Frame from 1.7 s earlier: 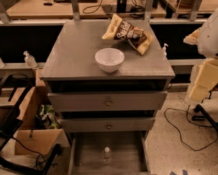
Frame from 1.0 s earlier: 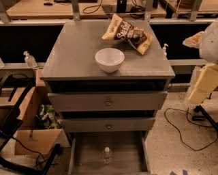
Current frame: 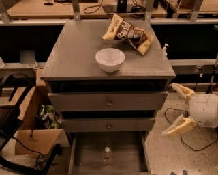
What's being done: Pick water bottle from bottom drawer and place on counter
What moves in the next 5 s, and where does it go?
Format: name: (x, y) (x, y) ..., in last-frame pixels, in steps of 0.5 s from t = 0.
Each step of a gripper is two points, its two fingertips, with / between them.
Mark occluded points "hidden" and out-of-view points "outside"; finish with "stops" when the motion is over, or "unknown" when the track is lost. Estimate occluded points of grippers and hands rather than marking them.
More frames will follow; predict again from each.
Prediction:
robot gripper: (172, 85)/(163, 134) (181, 89)/(169, 140) (189, 93)/(175, 146) (169, 107)/(157, 152) (152, 126)/(140, 164) (143, 136)/(133, 172) (139, 137)/(130, 172) (134, 138)/(127, 171) (131, 138)/(124, 168) (127, 138)/(121, 166) (122, 140)/(116, 168)

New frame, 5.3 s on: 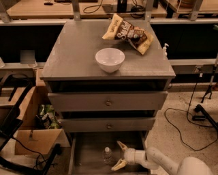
clear plastic water bottle: (107, 156) (107, 156) (107, 156) (106, 154) (106, 154) (103, 151) (101, 149) (93, 143) (87, 132) (84, 120) (82, 109)
robot gripper: (118, 142)/(112, 169) (113, 142)/(108, 169) (109, 141)/(104, 165) (105, 145)/(102, 156) (104, 146)/(102, 155) (102, 143)/(99, 153) (99, 139)/(96, 150) (90, 132)/(87, 144) (84, 120)/(79, 133) (81, 107)/(75, 121) (78, 95)/(72, 109)

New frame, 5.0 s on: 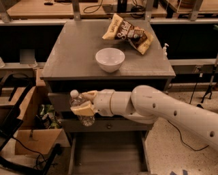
clear plastic water bottle: (82, 109) (71, 74) (63, 40) (61, 22) (65, 19) (62, 18) (60, 19) (61, 23) (62, 29) (65, 31) (64, 31)
robot gripper: (78, 95)/(72, 109) (68, 59)/(57, 74) (60, 23)/(47, 37) (59, 6)/(46, 18) (62, 4)/(52, 14) (60, 3)/(50, 12) (58, 5)/(49, 11) (59, 10)/(50, 16) (61, 16)/(52, 22) (62, 20)/(55, 24) (62, 20)/(55, 25)

